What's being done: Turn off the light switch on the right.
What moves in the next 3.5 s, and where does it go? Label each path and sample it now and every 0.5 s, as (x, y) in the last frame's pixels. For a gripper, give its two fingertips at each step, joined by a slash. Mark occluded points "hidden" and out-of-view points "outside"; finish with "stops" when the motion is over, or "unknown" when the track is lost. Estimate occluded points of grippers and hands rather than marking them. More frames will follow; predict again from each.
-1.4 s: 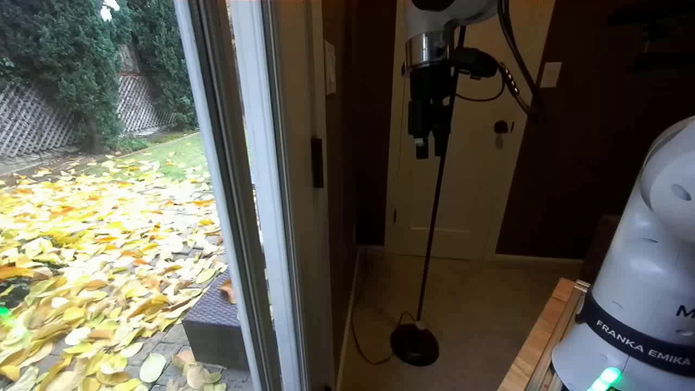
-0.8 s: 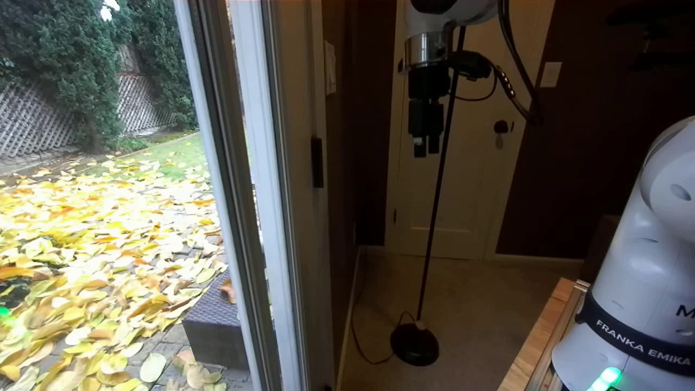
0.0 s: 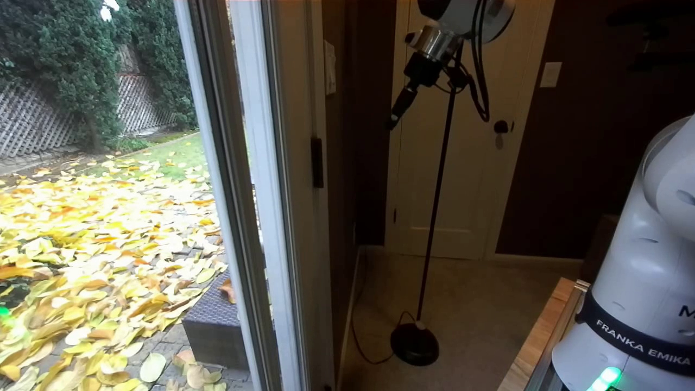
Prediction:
gripper: (395, 129)/(392, 133) (360, 83)/(359, 83) (341, 61)/(341, 61) (337, 73)/(337, 73) (337, 68)/(337, 68) (335, 67)/(335, 67) (337, 69)/(337, 69) (373, 95)/(371, 95)

